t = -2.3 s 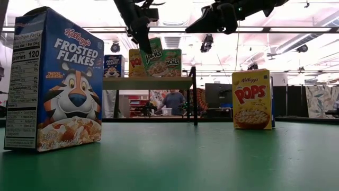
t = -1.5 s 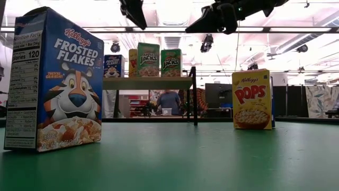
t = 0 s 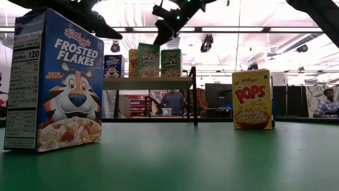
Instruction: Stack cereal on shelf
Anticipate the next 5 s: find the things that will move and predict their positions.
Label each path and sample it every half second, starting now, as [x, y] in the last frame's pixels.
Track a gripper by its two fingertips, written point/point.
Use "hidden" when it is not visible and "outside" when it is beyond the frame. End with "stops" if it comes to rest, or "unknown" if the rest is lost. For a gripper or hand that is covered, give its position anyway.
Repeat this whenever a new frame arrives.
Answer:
green Apple Jacks box: [148, 60] [151, 59] [150, 59] [151, 59] [154, 59] [157, 59] [159, 59] [162, 59] stops
robot's left gripper: [122, 37]/[122, 37] [130, 42]/[131, 43] [136, 55]/[137, 56] [136, 60]/[137, 62] [139, 66]/[141, 67] [143, 62]/[145, 62] [146, 61]/[148, 62] [145, 58]/[147, 59] stops
robot's right gripper: [152, 48]/[152, 48] [158, 50]/[159, 50] [157, 46]/[157, 46] [158, 41]/[158, 41] [157, 39]/[157, 39] [152, 35]/[152, 35] [152, 42]/[152, 42] [161, 42]/[161, 42] [168, 46]/[168, 46] [166, 40]/[166, 40] [168, 46]/[168, 46]

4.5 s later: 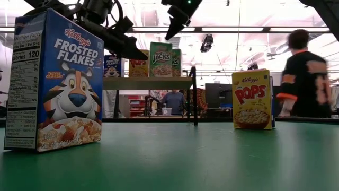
green Apple Jacks box: [161, 59] [162, 59] [164, 59] [168, 59] [170, 59] stops
robot's left gripper: [146, 58]/[147, 58] [146, 58]/[148, 58] [151, 64]/[153, 64] [155, 68]/[157, 68] [156, 67]/[158, 67] [157, 64]/[159, 64] [156, 63]/[158, 63] [151, 54]/[153, 54] [134, 36]/[136, 36] [130, 37]/[132, 37] [130, 37]/[132, 37]
robot's right gripper: [166, 40]/[166, 40] [168, 46]/[168, 46] [169, 42]/[169, 42] [172, 39]/[172, 39] [174, 38]/[174, 38] [173, 38]/[173, 38] [163, 35]/[163, 35] [161, 36]/[161, 36] [162, 36]/[162, 36] [158, 46]/[158, 46] [161, 49]/[161, 49]

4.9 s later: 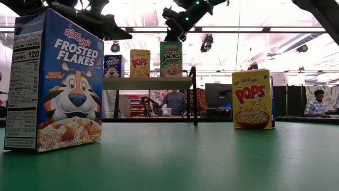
robot's left gripper: [130, 37]/[132, 37] [130, 37]/[132, 37] [130, 37]/[132, 37] [130, 38]/[132, 38] [130, 38]/[132, 38] [130, 38]/[132, 38] [130, 38]/[132, 37] [130, 38]/[132, 38] [130, 38]/[132, 38] [131, 35]/[133, 34] [129, 9]/[129, 7]
robot's right gripper: [160, 49]/[160, 49] [161, 49]/[161, 49] [162, 43]/[162, 43] [179, 46]/[179, 46] [179, 49]/[179, 49] [178, 48]/[178, 48] [165, 42]/[165, 42] [165, 54]/[165, 54] [165, 51]/[165, 51] [167, 28]/[167, 28] [191, 26]/[191, 26]

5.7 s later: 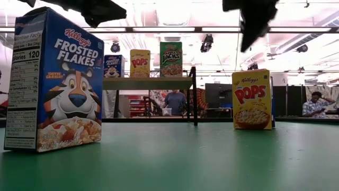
yellow Corn Pops box: [252, 99] [252, 99] [252, 99] [252, 100] [250, 98] [236, 80] [197, 31] [162, 20] [150, 37] [138, 55] [139, 56]
robot's left gripper: [126, 15]/[126, 13] [126, 16]/[126, 13] [126, 16]/[126, 13] [126, 16]/[126, 13] [126, 15]/[126, 12] outside outside stops
robot's right gripper: [243, 49]/[243, 50] [254, 72]/[252, 75] [245, 65]/[243, 67] [252, 77]/[248, 77] [248, 79]/[246, 79] [236, 63]/[235, 64] [203, 10]/[203, 14] outside/[162, 1] [143, 22]/[143, 22] [140, 43]/[140, 42] [140, 44]/[141, 43]

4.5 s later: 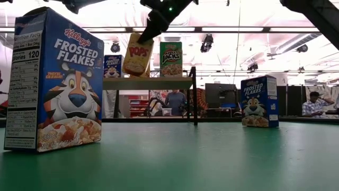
yellow Corn Pops box: [138, 55] [139, 56] [132, 59] [132, 59] [132, 59] [133, 59] [134, 59] [135, 59] [136, 59] stops
robot's left gripper: outside outside outside [108, 14]/[108, 12] [114, 48]/[114, 48] [120, 60]/[120, 60] [121, 61]/[121, 61] [122, 60]/[122, 60] [124, 56]/[124, 56] [125, 54]/[125, 54] [122, 61]/[122, 61]
robot's right gripper: [140, 43]/[140, 42] [140, 44]/[141, 43] [139, 43]/[141, 42] [142, 36]/[143, 36] [163, 29]/[162, 30] [181, 44]/[181, 44] [185, 49]/[185, 49] [187, 50]/[187, 50] stops

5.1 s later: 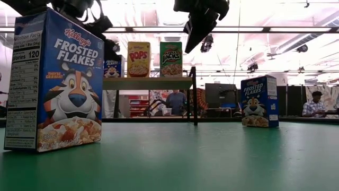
blue Frosted Flakes box: [260, 101] [260, 101] [260, 101] [260, 101] [260, 101] [253, 96] [236, 81] [218, 67] [199, 60] [179, 58] [167, 57]
robot's left gripper: [121, 59]/[121, 59] [120, 33]/[120, 33] [114, 25]/[114, 25] [115, 25]/[115, 25] [115, 25]/[115, 25] [115, 25]/[115, 25] [115, 25]/[115, 25] [108, 16]/[108, 16] [114, 5]/[114, 5] [130, 18]/[129, 12] [147, 34]/[146, 27]
robot's right gripper: [189, 52]/[189, 52] [207, 54]/[207, 54] [242, 52]/[243, 52] [261, 69]/[268, 70] [252, 75]/[261, 77] [255, 81]/[262, 82] [255, 81]/[260, 82] [235, 57]/[239, 61] [193, 32]/[195, 37] [179, 40]/[181, 44] [175, 39]/[175, 42]

